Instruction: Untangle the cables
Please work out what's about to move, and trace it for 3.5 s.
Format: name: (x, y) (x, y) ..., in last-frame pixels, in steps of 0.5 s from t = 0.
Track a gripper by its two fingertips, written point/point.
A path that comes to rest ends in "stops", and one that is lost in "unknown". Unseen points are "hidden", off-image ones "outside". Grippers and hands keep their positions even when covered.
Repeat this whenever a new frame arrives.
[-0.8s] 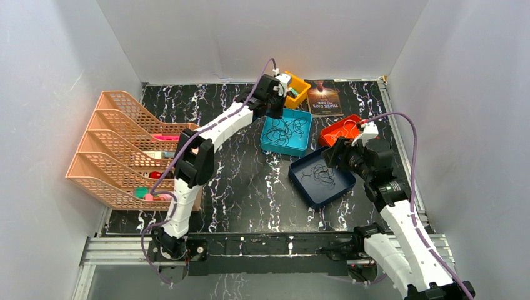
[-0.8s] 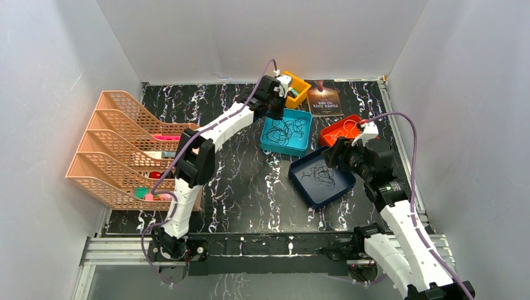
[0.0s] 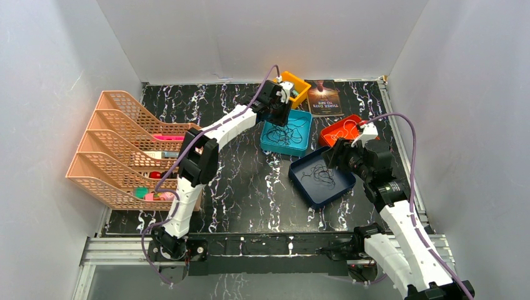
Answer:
robot's left gripper: (281, 120)/(287, 123) (271, 107)/(286, 113) (247, 108)/(268, 116) (217, 131)/(242, 134) (203, 150)/(228, 151) (197, 151)/(222, 149) (189, 150)/(214, 146) (191, 148)/(216, 145)
robot's right gripper: (322, 153)/(338, 154) (324, 151)/(342, 152) (326, 146)/(347, 147) (325, 143)/(348, 144) (324, 142)/(347, 143) (327, 141)/(350, 142) (339, 135)/(363, 138) (335, 136)/(359, 139)

